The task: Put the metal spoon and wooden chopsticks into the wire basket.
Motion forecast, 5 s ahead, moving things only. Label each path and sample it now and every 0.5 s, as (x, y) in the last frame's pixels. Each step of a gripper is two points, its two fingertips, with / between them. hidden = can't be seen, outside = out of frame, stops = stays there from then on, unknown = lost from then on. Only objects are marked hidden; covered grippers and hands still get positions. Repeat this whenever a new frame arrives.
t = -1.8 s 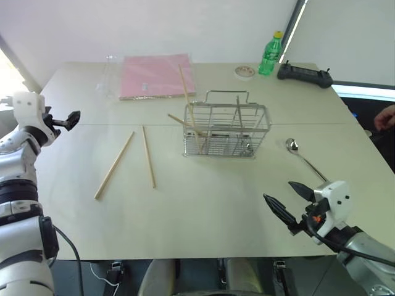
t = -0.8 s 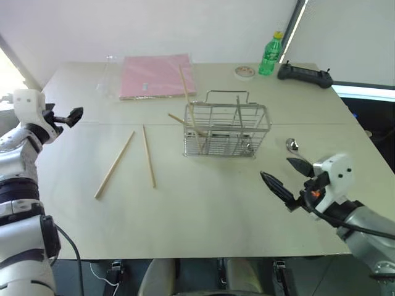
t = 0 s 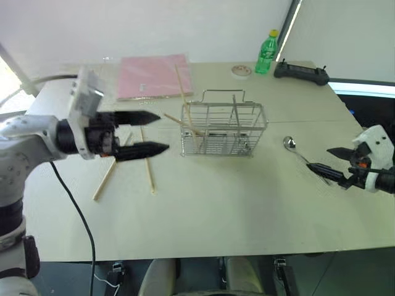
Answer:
metal spoon: (306, 160) (305, 159) (305, 159) (303, 159) (302, 160) (311, 86) (277, 55) (252, 75) (250, 105) (248, 117) (250, 117)
left gripper: (161, 117)/(170, 146) (172, 127)/(182, 157) (177, 138)/(186, 170) (179, 143)/(186, 177) (180, 140)/(186, 175) (174, 112)/(186, 143) (172, 99)/(187, 127) (174, 96)/(188, 125) (174, 94)/(189, 123) (146, 93)/(163, 117) (118, 107)/(138, 123)
right gripper: (327, 150)/(306, 164) (311, 149)/(292, 160) (305, 150)/(287, 160) (300, 152)/(291, 156) (296, 154)/(293, 155) (310, 79)/(305, 81) (277, 48)/(273, 50) (252, 62)/(248, 63) (273, 70)/(257, 71) (277, 94)/(261, 109) (265, 122)/(254, 151)

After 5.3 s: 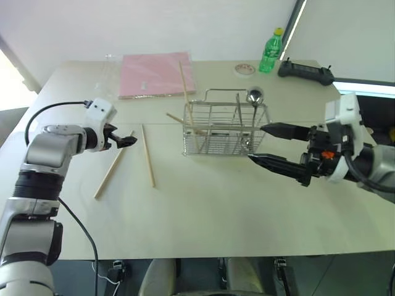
metal spoon: (254, 117) (255, 118) (256, 118) (256, 118) (256, 118) (255, 118) (257, 118) (259, 120) stops
wooden chopstick: (114, 165) (116, 164) (115, 163) (114, 120) (147, 52) (200, 55) (212, 93) (207, 126) stops
left gripper: (118, 128)/(138, 139) (124, 134)/(139, 142) (129, 137)/(137, 141) (121, 82)/(124, 84) (140, 0)/(144, 1) (203, 0)/(207, 1) (219, 6)/(236, 8) (163, 4)/(195, 6) (130, 53)/(158, 58) (138, 126)/(155, 137) (145, 130)/(162, 140)
right gripper: (260, 128)/(248, 155) (260, 136)/(246, 163) (260, 142)/(246, 168) (260, 144)/(247, 171) (260, 145)/(247, 171) (260, 143)/(245, 168) (262, 141)/(246, 165) (262, 139)/(246, 162) (258, 144)/(243, 167) (254, 150)/(239, 172) (250, 148)/(235, 171)

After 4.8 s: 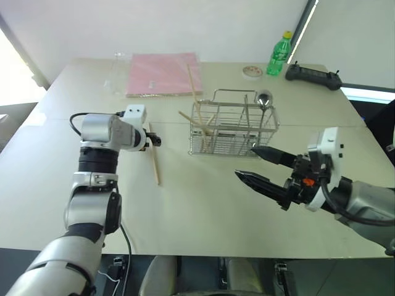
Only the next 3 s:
wooden chopstick: (154, 154) (154, 154) (150, 154) (139, 71) (188, 22) (208, 52) (211, 97)
left gripper: (144, 131)/(160, 143) (146, 128)/(164, 136) (148, 130)/(154, 133) (129, 43)/(134, 45) (181, 4)/(186, 5) (206, 11)/(217, 12) (214, 17)/(243, 18)
right gripper: (250, 149)/(235, 171) (251, 148)/(235, 170) (255, 148)/(239, 169) (259, 149)/(243, 170) (259, 146)/(242, 167) (263, 144)/(245, 163) (268, 142)/(248, 160)

